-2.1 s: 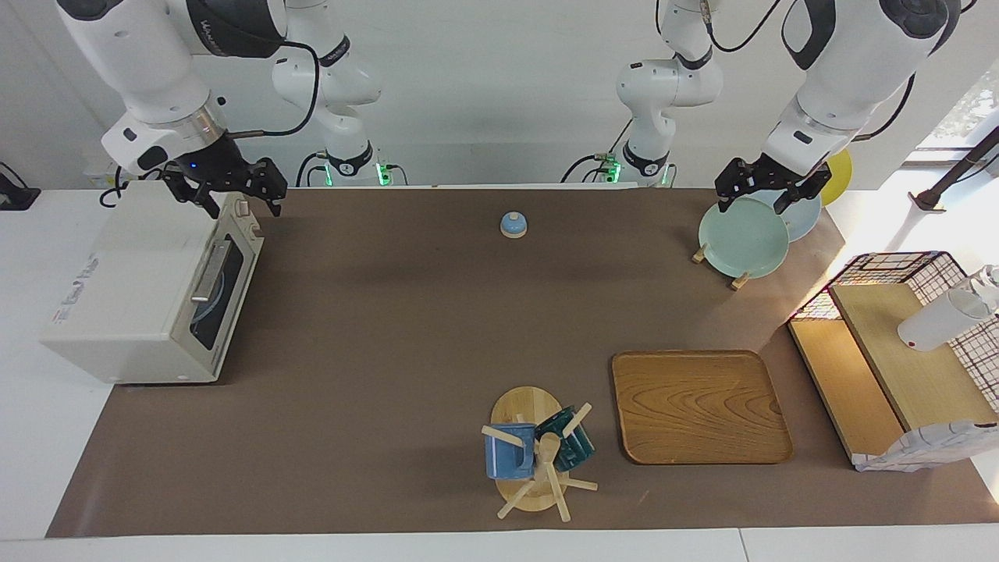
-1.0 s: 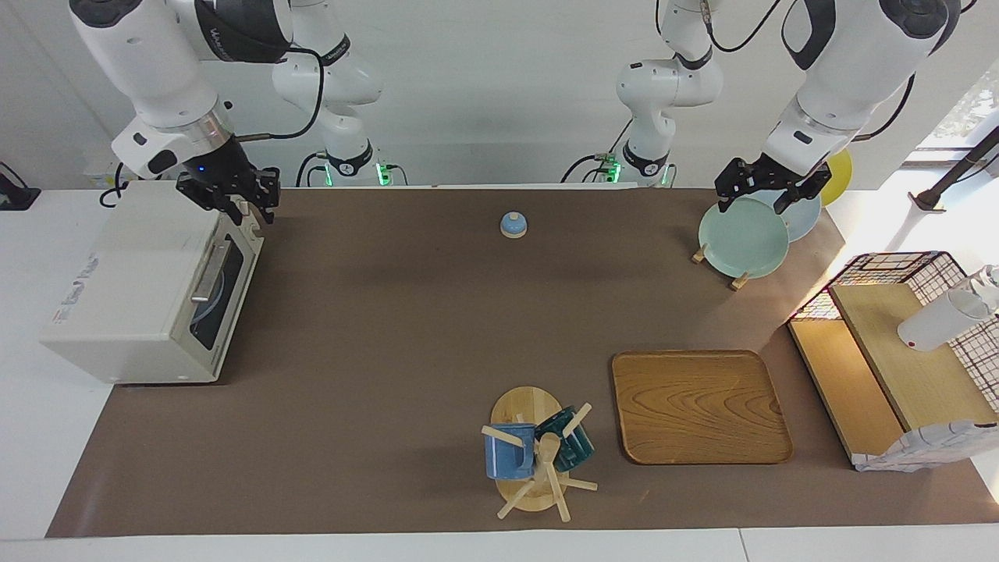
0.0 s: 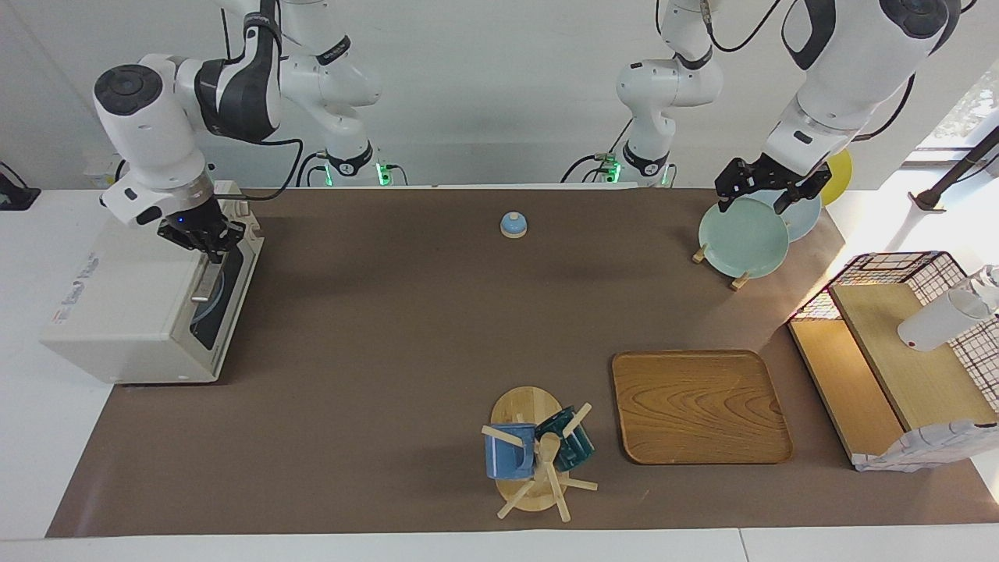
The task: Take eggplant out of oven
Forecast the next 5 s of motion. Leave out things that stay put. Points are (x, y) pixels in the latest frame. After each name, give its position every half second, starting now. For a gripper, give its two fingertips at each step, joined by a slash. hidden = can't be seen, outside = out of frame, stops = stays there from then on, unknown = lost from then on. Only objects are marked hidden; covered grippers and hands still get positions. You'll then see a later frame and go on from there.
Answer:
oven door: (220, 292) (220, 292) (222, 292) (244, 295) (257, 305) (270, 314) stops
light blue plate: (223, 295) (223, 295) (223, 295) (223, 295) (223, 295) (223, 295) (223, 295) (225, 295) (236, 299) (288, 304) (420, 280)
dark purple eggplant: hidden hidden hidden hidden hidden (212, 301) (213, 302) (215, 303) (227, 306) (276, 311) (402, 286)
robot's right gripper: (216, 259)/(217, 259) (216, 262)/(216, 262) (222, 266)/(223, 266) (282, 290)/(282, 290) (313, 319)/(314, 319) (327, 318)/(328, 317) (270, 293)/(295, 292) (271, 297)/(290, 295) (279, 295)/(281, 295) (336, 284)/(337, 284) (465, 268)/(466, 268)

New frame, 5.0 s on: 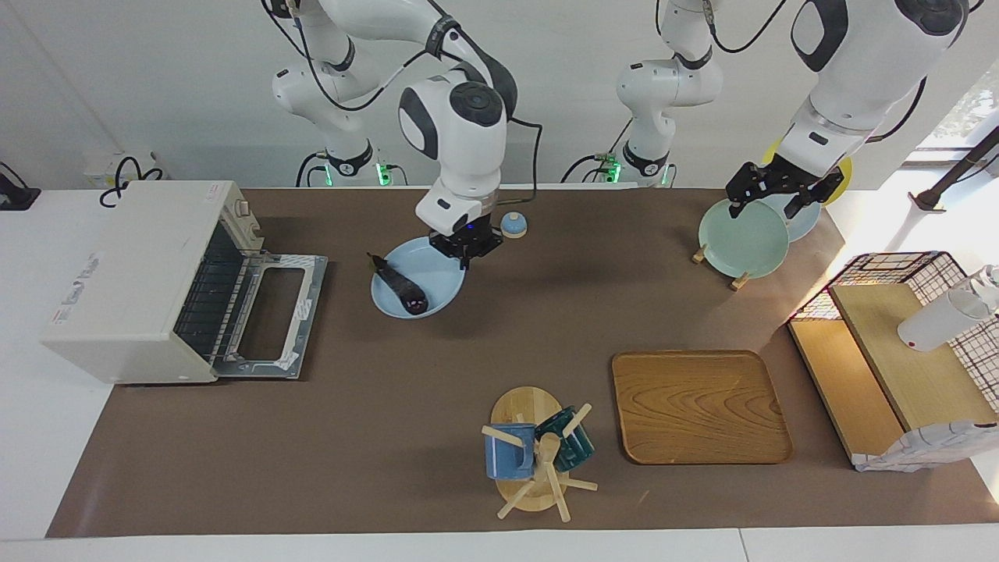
oven door: (272, 315) (272, 315) (272, 315) (272, 315) (272, 315) (272, 315) (272, 315) (272, 315) (272, 315) (270, 314) (249, 300)
light blue plate: (418, 279) (460, 292) (503, 304) (522, 309) stops
dark purple eggplant: (400, 286) (443, 296) (487, 306) (523, 301) (530, 306) (521, 309) (520, 311) (520, 312) (520, 313) (520, 314) (530, 318)
robot's left gripper: (737, 214)/(788, 213) (752, 219)/(803, 217) (757, 223)/(808, 221) (759, 228)/(810, 225) (757, 228)/(808, 226) (746, 231)/(795, 226) (652, 265)/(690, 247) (562, 312)/(590, 287) (514, 335)/(539, 309) (511, 332)/(531, 311) (521, 331)/(532, 321)
robot's right gripper: (460, 268)/(461, 268) (553, 291)/(554, 291) (549, 305)/(550, 305) (566, 297)/(571, 297) (548, 297)/(553, 296) (380, 282)/(380, 282) (327, 299)/(328, 299) (318, 309)/(318, 309) (317, 312)/(317, 312) (318, 312)/(318, 312) (291, 288)/(292, 288)

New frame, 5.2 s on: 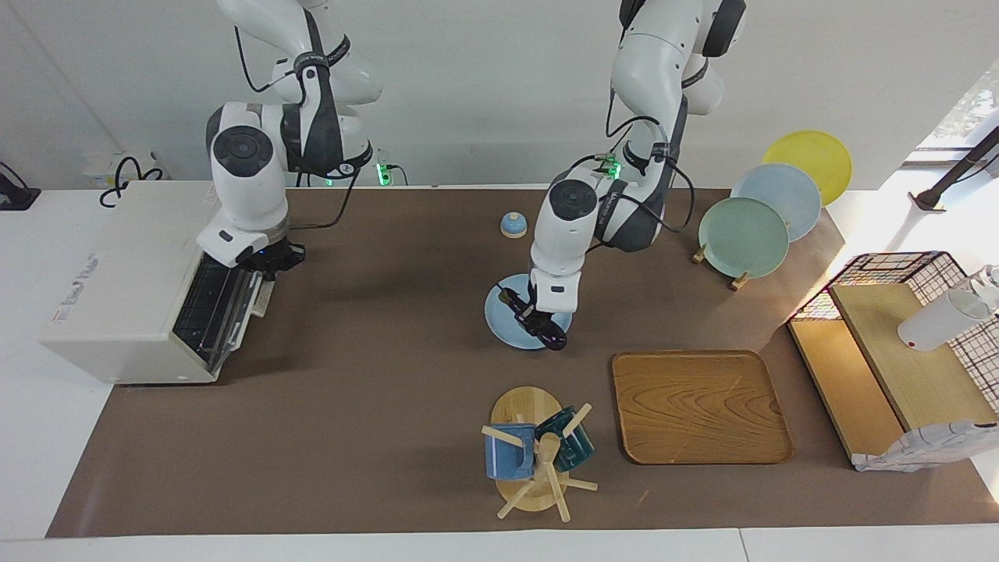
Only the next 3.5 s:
dark purple eggplant: (535, 320) (640, 358) (702, 395) (707, 409) (703, 412) stops
robot's left gripper: (532, 335)/(544, 325) (644, 366)/(661, 361) (699, 405)/(717, 403) (700, 416)/(718, 415) (691, 409)/(733, 408) (720, 363)/(769, 361) (745, 242)/(799, 241) (731, 199)/(781, 196)
robot's right gripper: (270, 278)/(271, 278) (214, 263)/(214, 263) (224, 241)/(226, 241) (246, 207)/(267, 204) (222, 210)/(279, 203) (224, 212)/(281, 204) (215, 211)/(272, 204) (198, 205)/(255, 200)

